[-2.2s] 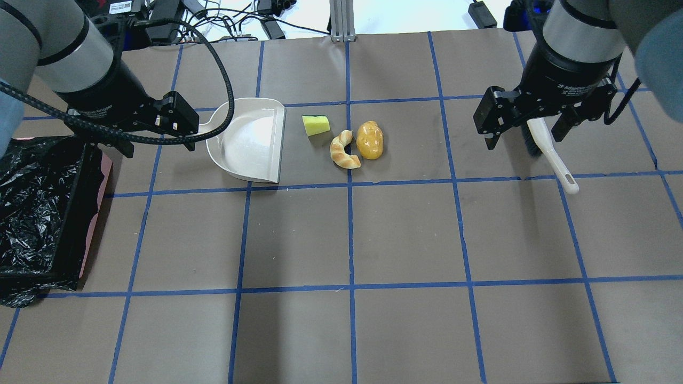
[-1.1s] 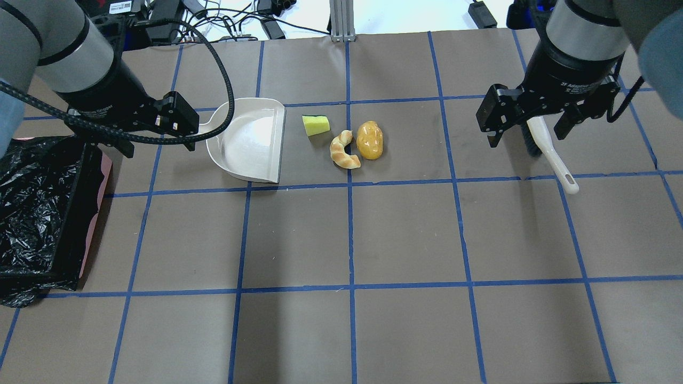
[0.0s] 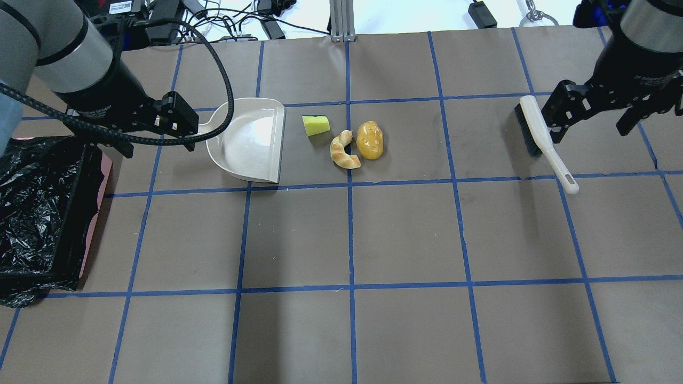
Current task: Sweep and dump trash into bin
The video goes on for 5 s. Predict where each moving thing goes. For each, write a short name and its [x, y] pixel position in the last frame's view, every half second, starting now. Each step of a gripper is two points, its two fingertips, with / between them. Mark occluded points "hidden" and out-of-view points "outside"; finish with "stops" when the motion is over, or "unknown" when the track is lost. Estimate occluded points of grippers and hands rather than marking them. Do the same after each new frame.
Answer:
robot's left gripper: [135, 153]/[192, 146] [136, 153]/[192, 146] [135, 153]/[191, 146] [135, 154]/[191, 146] [135, 154]/[191, 146] [135, 154]/[191, 146] [135, 154]/[191, 146] [135, 154]/[191, 146] [135, 153]/[191, 147] [127, 137]/[177, 140] [119, 112]/[147, 138]
robot's right gripper: [555, 139]/[617, 132] [568, 154]/[624, 147] [572, 169]/[620, 160] [567, 174]/[610, 168] [561, 177]/[602, 172] [555, 180]/[596, 177] [550, 187]/[590, 184] [552, 187]/[584, 185] [553, 187]/[580, 186] [556, 189]/[575, 188] [558, 187]/[570, 186]

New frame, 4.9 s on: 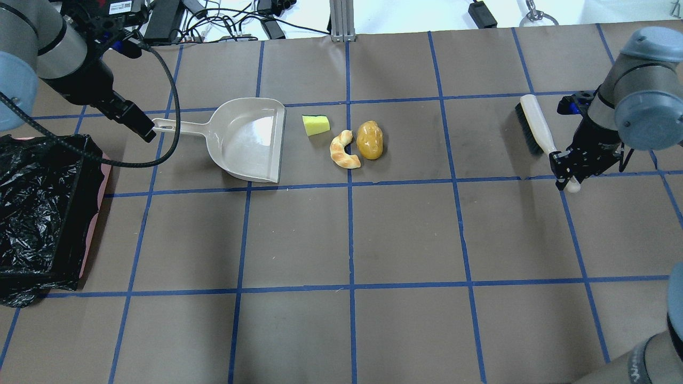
white hand brush: [545, 140] [533, 123] [508, 117] [471, 120] [437, 128] [415, 140] [401, 148] [394, 150] [387, 151] [374, 149] [355, 147]
orange-yellow toy potato: [369, 140] [369, 140] [369, 140] [369, 140] [369, 140] [369, 140] [369, 140] [369, 140] [369, 139] [360, 137] [348, 133]
robot's left gripper: [118, 118]/[152, 138] [139, 102]/[146, 137] [161, 109]/[158, 143] [173, 115]/[168, 147] [175, 117]/[170, 148] [175, 124]/[172, 143] [175, 126]/[173, 137] stops
robot's right gripper: [559, 188]/[570, 187] [550, 174]/[562, 172] [523, 166]/[535, 165] [476, 166]/[488, 166] [428, 180]/[440, 181] [406, 191]/[418, 193] [395, 197]/[407, 200] [386, 201]/[398, 203] [377, 201]/[389, 204] [366, 201]/[378, 204] [349, 197]/[360, 200]

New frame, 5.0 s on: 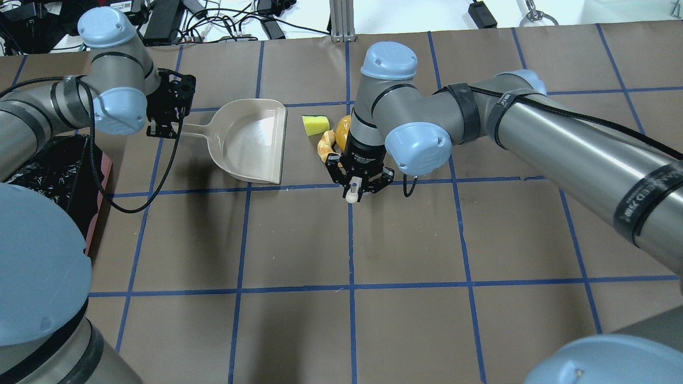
white hand brush: [354, 147] [337, 144] [317, 145] [297, 147] [273, 147] [250, 149] [225, 160] [212, 166] [208, 168] [217, 162] [257, 140]
yellow sponge piece: [316, 125] [311, 124] [305, 123] hidden hidden [275, 105] [273, 105] [272, 106] [272, 106] [272, 106] hidden
toy croissant: [330, 149] [318, 151] [309, 151] hidden hidden hidden hidden hidden hidden hidden hidden
orange-yellow toy potato: [347, 133] [332, 133] hidden hidden hidden hidden [267, 122] [267, 122] [268, 124] [269, 125] hidden
robot's right gripper: [347, 196]/[359, 199] [327, 193]/[338, 196] [307, 191]/[318, 195] [288, 195]/[299, 199] [263, 194]/[274, 199] [241, 196]/[252, 202] [215, 208]/[226, 214] [186, 221]/[197, 228] [172, 223]/[183, 230] [206, 220]/[218, 226] [258, 200]/[271, 204]

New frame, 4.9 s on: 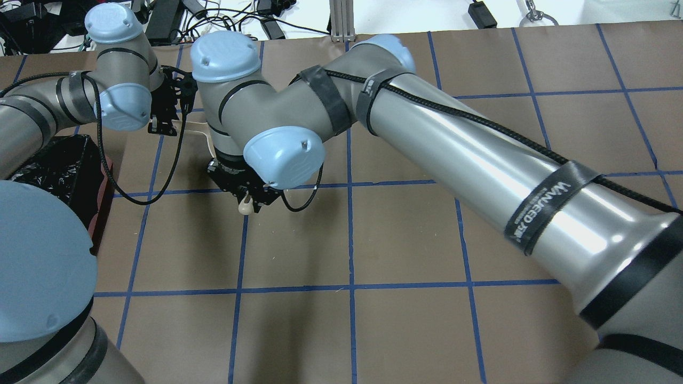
white hand brush: [243, 146] [307, 118] [392, 93] [454, 96] [505, 102] [531, 109] [533, 116] [539, 122] [540, 125] stops
white dustpan: [237, 138] [237, 138] [237, 138] [236, 136] [234, 133] [237, 119] [243, 97] [232, 76] [181, 94] [95, 135] [13, 175]
yellow sponge piece: hidden [272, 106] [272, 106] [271, 104] [267, 102] [268, 86] [269, 62] [248, 47] [198, 68] [113, 110] [28, 151]
toy croissant: hidden [241, 156] [241, 156] [240, 154] [237, 152] [242, 139] [249, 118] [235, 103] [182, 122] [92, 163] [4, 202]
orange-yellow toy potato: hidden [269, 125] [269, 125] [268, 123] [265, 121] [267, 106] [270, 83] [245, 71] [194, 92] [107, 135] [21, 175]
robot's left gripper: [176, 125]/[174, 136] [176, 125]/[174, 135] [176, 125]/[174, 135] [176, 124]/[173, 135] [168, 119]/[166, 131] [172, 118]/[170, 130] [178, 98]/[178, 110] [165, 88]/[166, 101] [123, 98]/[124, 111] [32, 129]/[30, 143] outside
robot's right gripper: [244, 206]/[256, 210] [310, 182]/[324, 185] [390, 157]/[404, 158] [455, 146]/[469, 146] [517, 150]/[530, 150] [539, 161]/[552, 161] [541, 167]/[553, 167] [546, 172]/[559, 172] [546, 175]/[559, 175] [551, 175]/[563, 175] [554, 174]/[566, 174]

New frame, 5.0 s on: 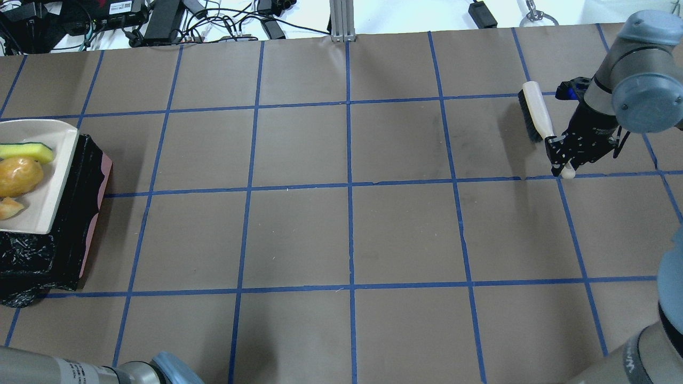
white dustpan: [10, 177] [0, 200] [0, 211] [0, 205] [0, 182] [14, 143] [73, 116] [147, 109] [186, 117] [224, 125] [234, 129]
yellow sponge piece: [23, 153] [0, 167] hidden hidden [54, 202] stops
toy croissant: [0, 204] hidden hidden hidden [41, 242] [41, 242] [41, 242] [41, 242] hidden hidden hidden
orange-yellow toy potato: [16, 177] [0, 189] hidden hidden [60, 225] [60, 225] [60, 225] [60, 225] hidden hidden hidden
robot's left gripper: outside outside outside outside outside outside outside [86, 98]/[83, 111] [132, 109]/[128, 120] [161, 110]/[158, 120] [171, 112]/[168, 123]
robot's right gripper: [554, 174]/[566, 174] [554, 176]/[566, 176] [554, 176]/[566, 176] [553, 176]/[566, 176] [549, 175]/[572, 174] [549, 166]/[590, 165] [561, 146]/[608, 143] [531, 136]/[583, 128] [488, 132]/[544, 129] stops

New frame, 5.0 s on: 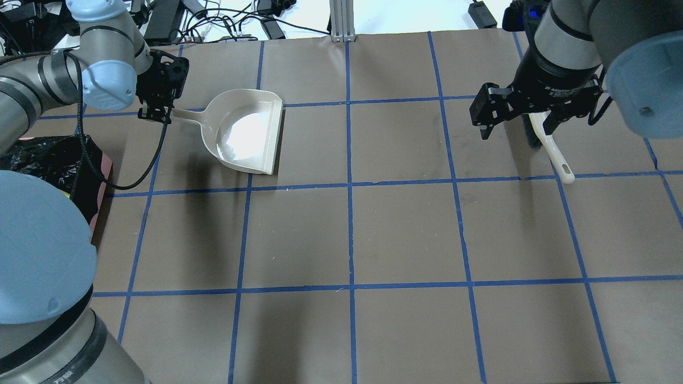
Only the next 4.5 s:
robot's left gripper: [171, 113]/[168, 123] [170, 118]/[167, 128] [169, 116]/[165, 131] [163, 110]/[158, 130] [147, 101]/[155, 120] [141, 96]/[173, 110] [142, 118]/[194, 117] [143, 131]/[197, 126] [140, 139]/[195, 134] [132, 147]/[188, 144]

